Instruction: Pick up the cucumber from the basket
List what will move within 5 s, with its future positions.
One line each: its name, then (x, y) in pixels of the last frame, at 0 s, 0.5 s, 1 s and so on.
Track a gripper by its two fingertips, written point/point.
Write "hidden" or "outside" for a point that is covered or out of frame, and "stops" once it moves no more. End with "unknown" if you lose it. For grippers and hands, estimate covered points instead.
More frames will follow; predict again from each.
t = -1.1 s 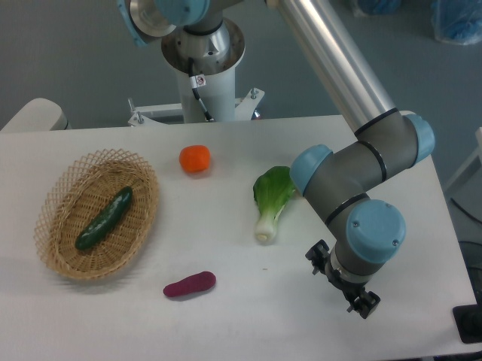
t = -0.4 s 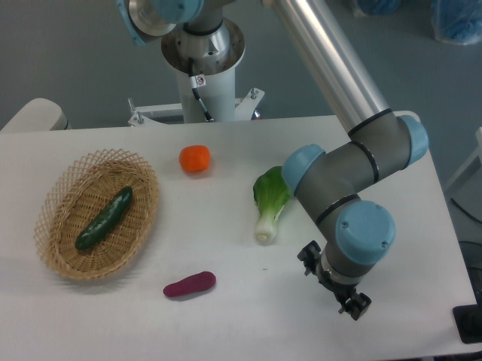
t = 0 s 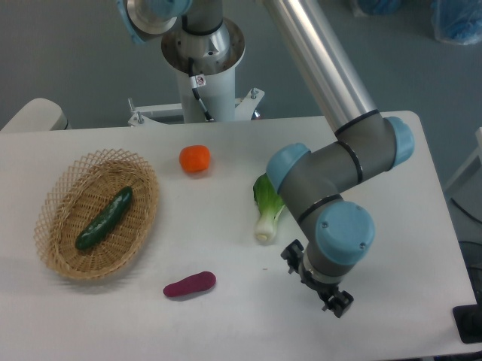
dark green cucumber: (105, 219) (105, 219) (105, 219) (105, 219) (105, 219) (106, 219) (107, 221) (112, 223) (123, 227) (166, 239) (238, 255)
gripper: (328, 306)/(296, 272) (290, 286)/(259, 254) (223, 254)/(193, 223) (151, 251)/(122, 222) (123, 238)/(96, 211) (115, 242)/(88, 217) (108, 240)/(91, 225) (97, 237)/(92, 233) (114, 242)/(108, 238) (159, 256)/(153, 252) (234, 268)/(227, 263)

